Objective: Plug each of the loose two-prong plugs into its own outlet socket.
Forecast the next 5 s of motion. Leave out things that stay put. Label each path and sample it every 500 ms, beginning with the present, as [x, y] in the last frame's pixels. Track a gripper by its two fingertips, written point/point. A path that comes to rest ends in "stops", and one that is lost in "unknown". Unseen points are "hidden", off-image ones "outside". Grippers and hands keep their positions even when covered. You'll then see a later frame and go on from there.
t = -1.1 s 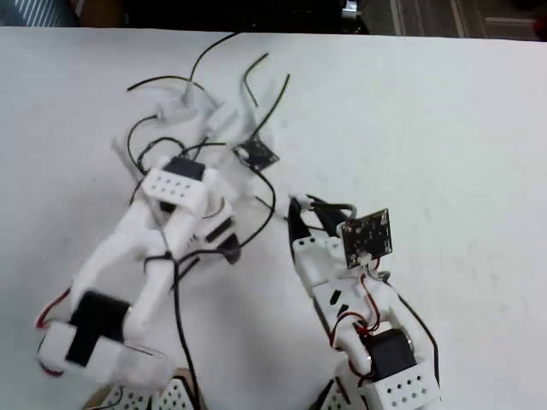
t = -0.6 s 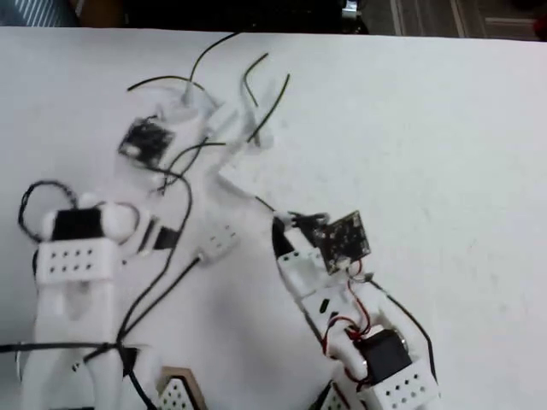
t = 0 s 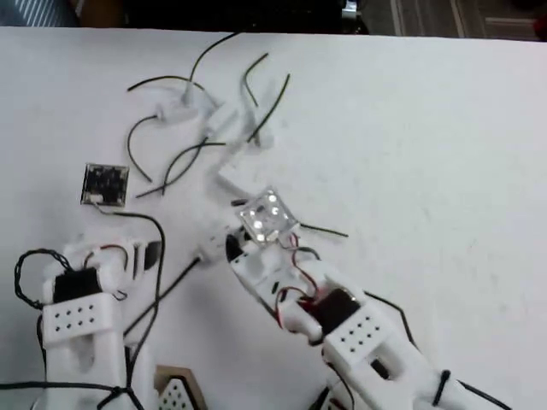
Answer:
white plug with green wire: [238, 231] hidden hidden hidden hidden hidden hidden [226, 181] [230, 184] stops
white outlet socket with dark wire: [218, 243] [218, 243] [218, 243] [219, 244] [220, 245] [220, 245] [220, 245] [214, 206] stops
left gripper: [160, 247]/[119, 243] [160, 247]/[119, 243] [160, 247]/[119, 243] [161, 249]/[120, 245] [162, 250]/[121, 246] [155, 250]/[114, 248] [147, 248]/[107, 249] [147, 248]/[107, 249] [147, 247]/[107, 248] [161, 230]/[119, 228] [180, 220]/[137, 216]
right gripper: [229, 236]/[243, 229] [224, 227]/[238, 221] [223, 226]/[237, 220] [222, 229]/[236, 223] [225, 237]/[238, 229] [225, 248]/[237, 239] [215, 249]/[228, 239] [211, 187]/[230, 177] [230, 198]/[250, 172] [271, 217]/[290, 200] [288, 233]/[303, 229]

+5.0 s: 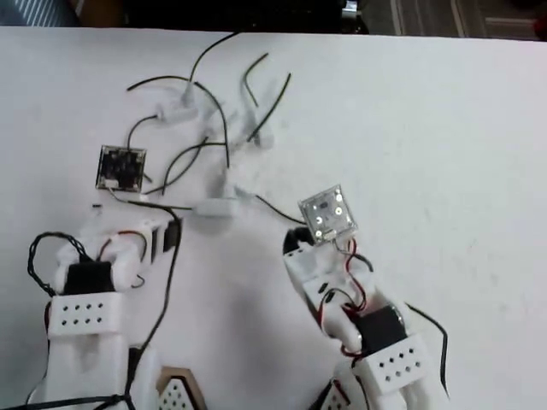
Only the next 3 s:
left gripper: [180, 220]/[137, 216] [180, 204]/[130, 202] [212, 241]/[166, 231] [213, 258]/[173, 251] [207, 267]/[175, 261] [196, 271]/[174, 265] [185, 275]/[173, 269]
right gripper: [288, 233]/[303, 229] [291, 241]/[303, 238] [312, 241]/[324, 239] [319, 270]/[331, 267] [321, 282]/[333, 279] stops

